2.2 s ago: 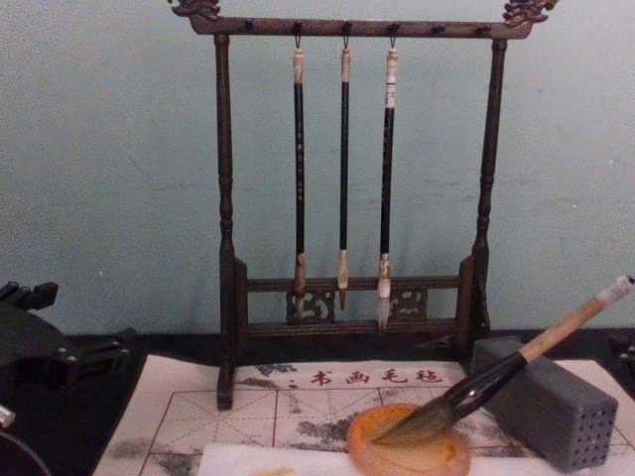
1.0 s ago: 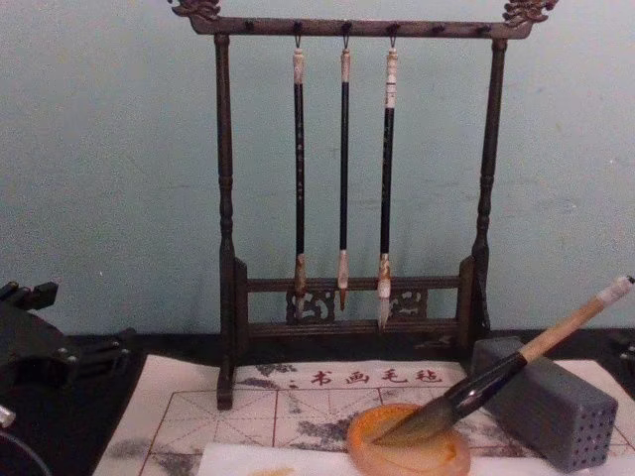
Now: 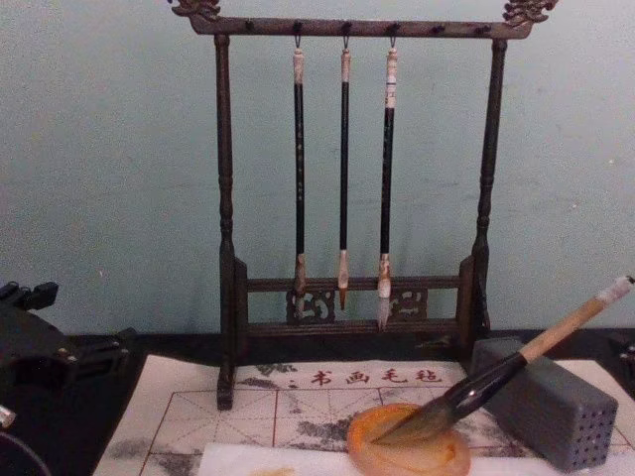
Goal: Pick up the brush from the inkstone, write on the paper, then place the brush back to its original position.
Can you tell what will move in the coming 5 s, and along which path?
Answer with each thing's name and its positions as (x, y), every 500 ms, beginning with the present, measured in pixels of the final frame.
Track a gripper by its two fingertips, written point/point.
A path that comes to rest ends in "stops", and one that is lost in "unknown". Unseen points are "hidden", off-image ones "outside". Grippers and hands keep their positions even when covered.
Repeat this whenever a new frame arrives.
right gripper: (613, 342)/(633, 375) (613, 342)/(633, 375) (613, 342)/(633, 375) (613, 342)/(633, 375) (613, 342)/(633, 375) (613, 342)/(633, 375) (613, 342)/(633, 375) (613, 342)/(633, 375) (608, 336)/(633, 372) (590, 317)/(631, 362) (563, 299)/(619, 351)

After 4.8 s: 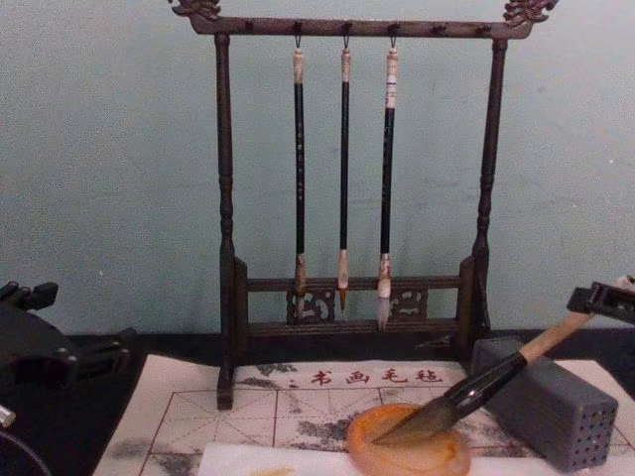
large calligraphy brush with wooden handle: (499, 370) (499, 370) (499, 370) (499, 370) (499, 370) (498, 368) (498, 366) (498, 364) (500, 352) (511, 309) (541, 291)
right gripper: (573, 301)/(627, 352) (550, 297)/(606, 348) (530, 292)/(588, 345) (524, 291)/(581, 343) (525, 293)/(578, 341) (533, 304)/(566, 333) (540, 311)/(557, 327) (542, 312)/(554, 323) (542, 296)/(554, 307) (549, 247)/(561, 256) (569, 221)/(581, 230)

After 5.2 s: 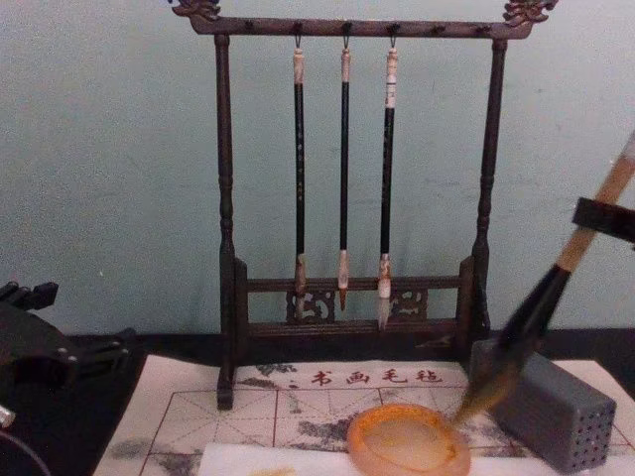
large calligraphy brush with wooden handle: (554, 284) (607, 342) hidden hidden hidden hidden hidden hidden hidden hidden hidden

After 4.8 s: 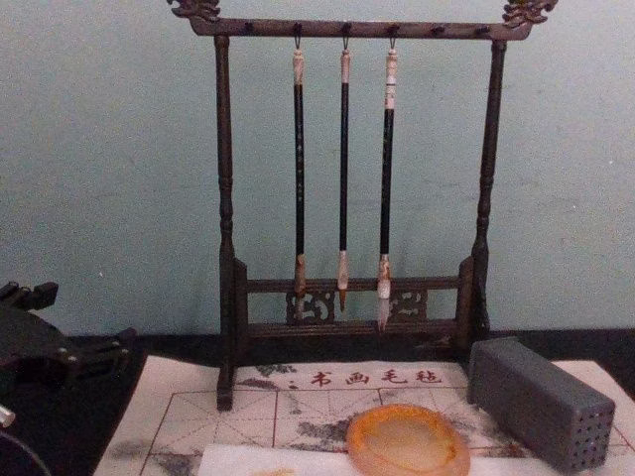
large calligraphy brush with wooden handle: hidden hidden hidden hidden hidden hidden hidden (614, 301) (569, 257) (528, 294) (498, 329)
right gripper: outside outside outside outside outside outside outside outside (612, 179)/(620, 194) (570, 229)/(584, 247) (541, 271)/(557, 291)

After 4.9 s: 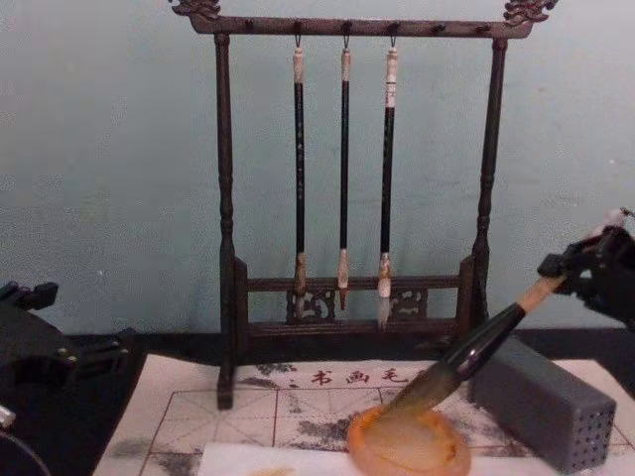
large calligraphy brush with wooden handle: (500, 325) (492, 343) (493, 351) (492, 355) (491, 357) (492, 359) (493, 364) stops
right gripper: (543, 267)/(559, 287) (533, 290)/(550, 309) (535, 297)/(552, 317) (533, 302)/(550, 322) (532, 304)/(549, 324) (528, 300)/(554, 329) (519, 289)/(568, 338) (518, 282)/(577, 341) (525, 306)/(586, 362) (535, 346)/(597, 399) (544, 387)/(607, 436)

